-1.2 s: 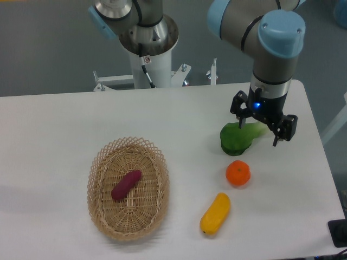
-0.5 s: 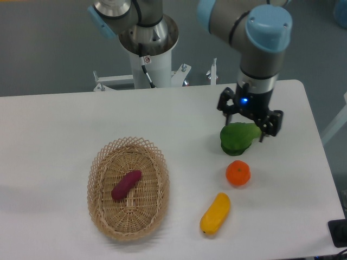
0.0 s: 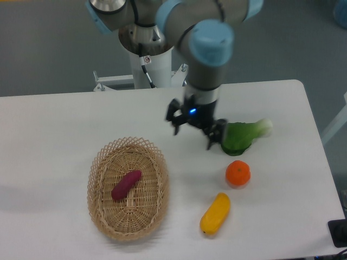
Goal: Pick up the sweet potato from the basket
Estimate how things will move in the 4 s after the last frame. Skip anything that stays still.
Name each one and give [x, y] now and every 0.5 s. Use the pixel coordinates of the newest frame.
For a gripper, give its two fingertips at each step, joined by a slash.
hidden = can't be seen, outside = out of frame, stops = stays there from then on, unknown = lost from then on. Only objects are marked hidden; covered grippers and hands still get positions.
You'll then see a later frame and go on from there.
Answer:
purple sweet potato: [126, 185] [126, 185] [126, 185] [126, 185] [127, 186] [127, 188] [156, 188] [193, 178] [238, 160]
gripper: [210, 144]/[180, 130] [157, 172]/[129, 159] [139, 190]/[116, 175] [138, 191]/[115, 176] [132, 190]/[122, 183] [130, 190]/[123, 185] [148, 196]/[140, 191] [207, 175]/[198, 170] [255, 157]/[246, 152]

